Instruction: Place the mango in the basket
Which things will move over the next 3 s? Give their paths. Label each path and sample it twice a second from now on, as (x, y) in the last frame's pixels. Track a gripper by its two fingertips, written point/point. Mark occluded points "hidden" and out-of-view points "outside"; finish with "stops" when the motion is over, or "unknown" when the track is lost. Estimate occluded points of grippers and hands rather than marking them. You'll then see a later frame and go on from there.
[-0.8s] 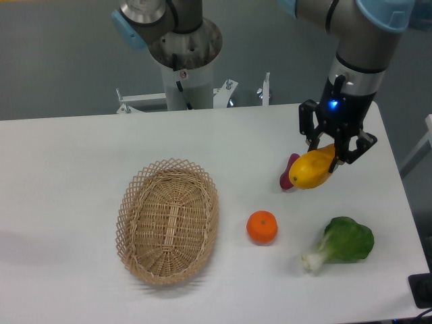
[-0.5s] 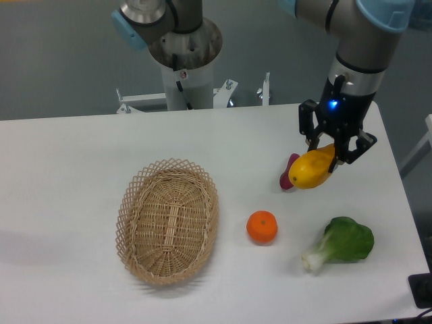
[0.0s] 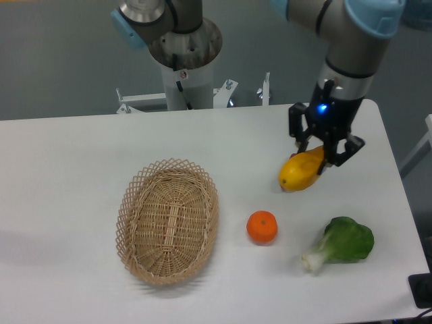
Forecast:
yellow mango: (302, 169) (246, 195) (186, 224) (174, 225) (167, 226) stops
gripper: (321, 169)/(305, 159) (258, 195)/(241, 186) (202, 221)/(189, 213) (183, 226)/(172, 217) (178, 225)/(167, 216) (186, 232)/(159, 211) (223, 235)/(188, 216)

